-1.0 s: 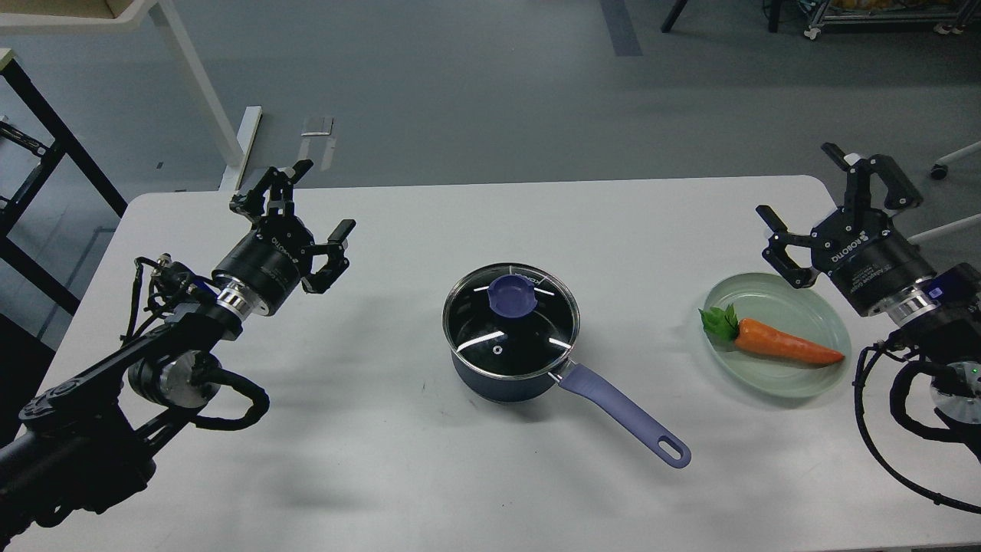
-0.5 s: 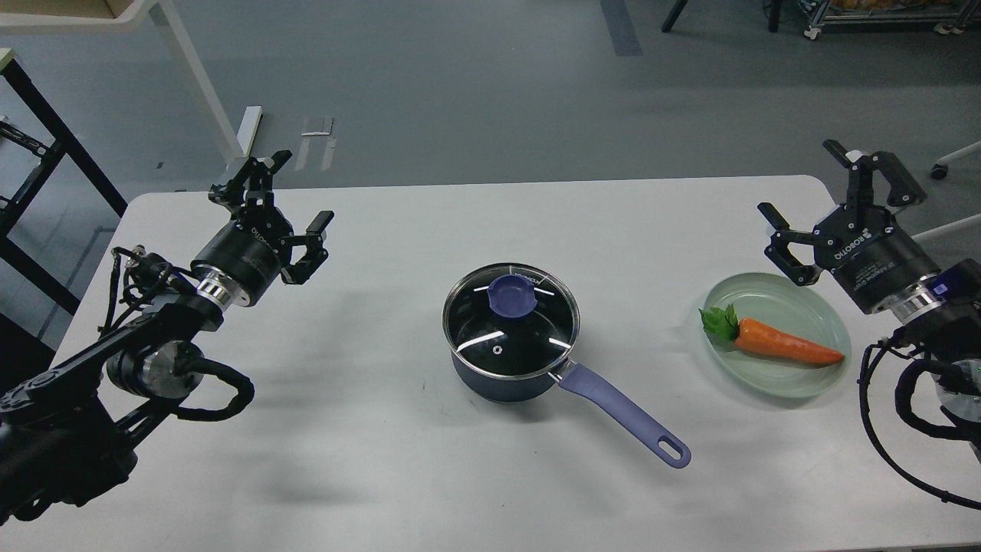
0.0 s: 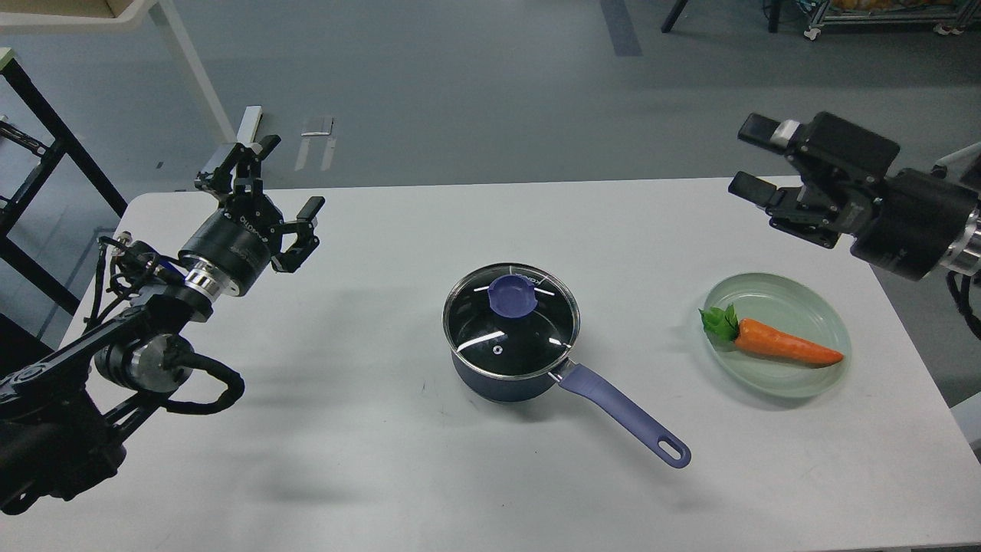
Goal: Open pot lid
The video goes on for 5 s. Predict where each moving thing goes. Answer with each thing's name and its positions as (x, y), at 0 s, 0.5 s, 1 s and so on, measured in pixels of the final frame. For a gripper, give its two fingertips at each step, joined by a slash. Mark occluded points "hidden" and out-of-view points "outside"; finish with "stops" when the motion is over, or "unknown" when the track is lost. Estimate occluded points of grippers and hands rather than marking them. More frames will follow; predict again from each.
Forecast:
robot's left gripper: (270, 138)/(312, 194) (279, 135)/(322, 191) (279, 129)/(324, 185) (280, 127)/(325, 183) (276, 127)/(322, 184) (276, 126)/(322, 183) (278, 124)/(323, 180) (347, 115)/(362, 167) (489, 235)/(452, 197) (508, 320)/(486, 257) (520, 341)/(500, 280)
robot's right gripper: (752, 118)/(737, 174) (645, 350)/(675, 311) (657, 444)/(679, 387) (622, 459)/(639, 405) (613, 443)/(625, 411) (617, 436)/(625, 414) (622, 430)/(628, 412) stops

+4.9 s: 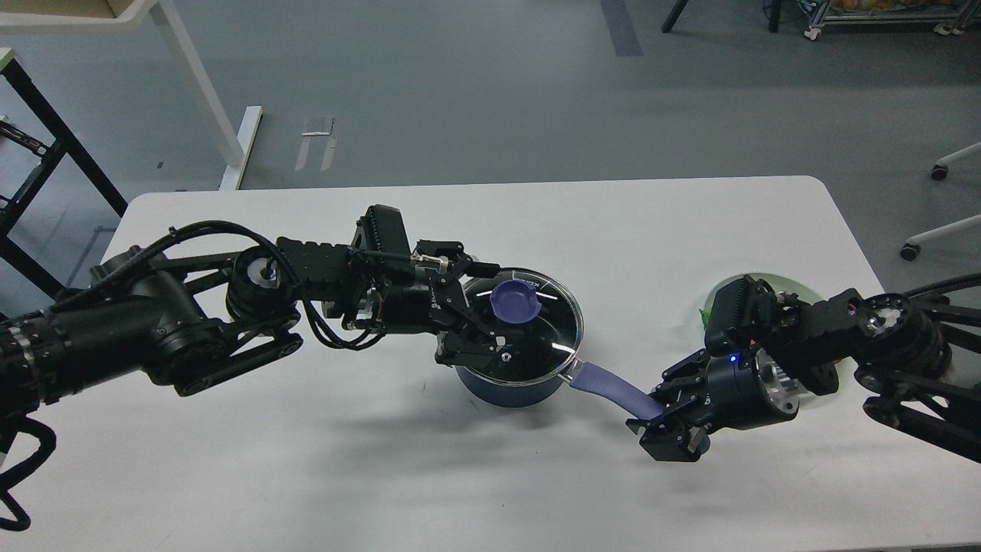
glass lid with blue knob: (513, 325) (513, 325) (518, 324) (378, 308) (264, 316) (242, 348) (230, 365) stops
robot's left gripper: (518, 337)/(497, 276) (528, 329)/(512, 286) (529, 316)/(523, 299) (377, 231)/(367, 214) (268, 305)/(255, 290) (241, 344)/(224, 327) (240, 362)/(211, 336) (242, 368)/(200, 330) (232, 213)/(190, 220) (170, 73)/(196, 136) (149, 51)/(191, 118)
robot's right gripper: (628, 430)/(635, 411) (629, 429)/(635, 411) (630, 427)/(636, 409) (630, 425)/(636, 407) (632, 423)/(639, 404) (636, 422)/(643, 404) (635, 422)/(642, 404) (634, 421)/(642, 402) (634, 423)/(642, 402) (635, 425)/(644, 401) (637, 440)/(657, 387)

